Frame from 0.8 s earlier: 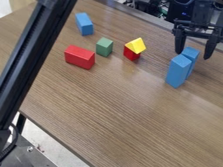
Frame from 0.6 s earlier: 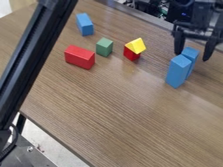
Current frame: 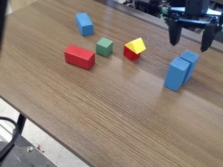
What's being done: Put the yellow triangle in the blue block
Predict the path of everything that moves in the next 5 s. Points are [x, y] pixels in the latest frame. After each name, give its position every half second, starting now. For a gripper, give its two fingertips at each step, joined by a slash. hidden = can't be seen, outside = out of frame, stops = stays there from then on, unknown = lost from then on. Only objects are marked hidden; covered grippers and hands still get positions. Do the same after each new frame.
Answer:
yellow triangular block: [136, 46] [136, 46] [136, 46] [136, 46] [136, 46] [136, 46] [136, 46] [134, 45] [142, 37] [167, 18] [197, 28]
black robot gripper: [174, 45]/[203, 51] [142, 35]/[167, 44] [130, 32]/[153, 43] [125, 32]/[146, 44] [120, 32]/[141, 43] [122, 36]/[141, 46] [124, 41]/[143, 51] [125, 45]/[142, 54] [136, 40]/[152, 49] [160, 21]/[178, 31] [186, 32]/[207, 41]

